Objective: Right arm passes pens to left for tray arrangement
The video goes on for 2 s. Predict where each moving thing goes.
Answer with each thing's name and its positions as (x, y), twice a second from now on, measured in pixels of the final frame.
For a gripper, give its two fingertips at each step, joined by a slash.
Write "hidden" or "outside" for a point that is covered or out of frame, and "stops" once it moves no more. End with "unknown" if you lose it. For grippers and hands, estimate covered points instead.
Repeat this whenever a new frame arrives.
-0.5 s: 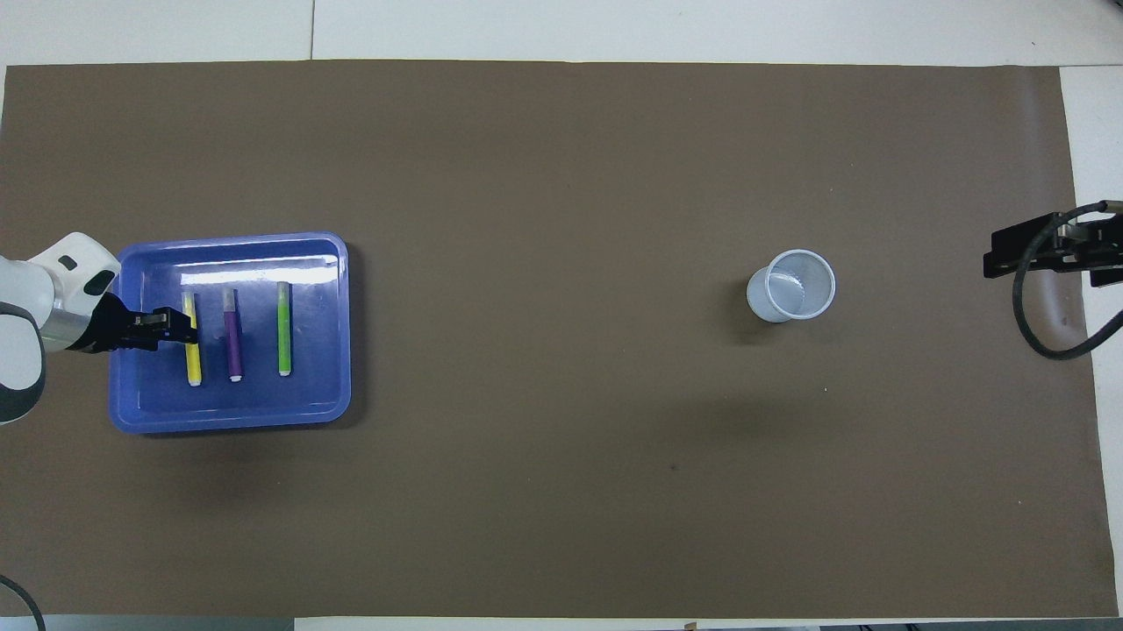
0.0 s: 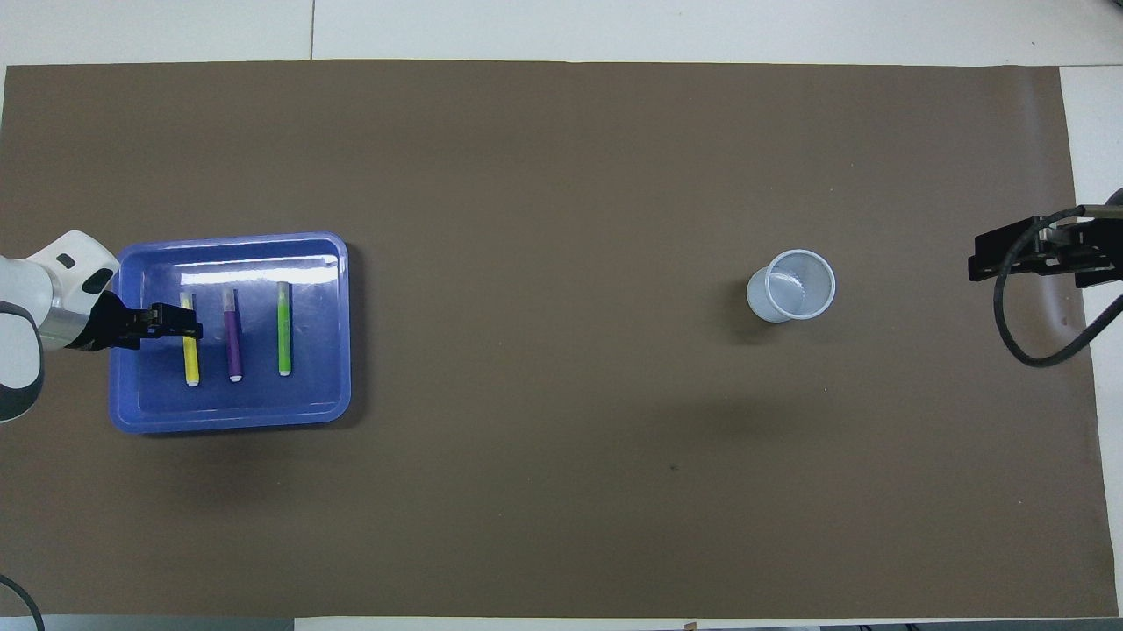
robot's left gripper: (194, 330)/(136, 340) (203, 294)/(141, 304) (215, 278)/(138, 290) (166, 337)/(63, 345) (166, 322)/(68, 331)

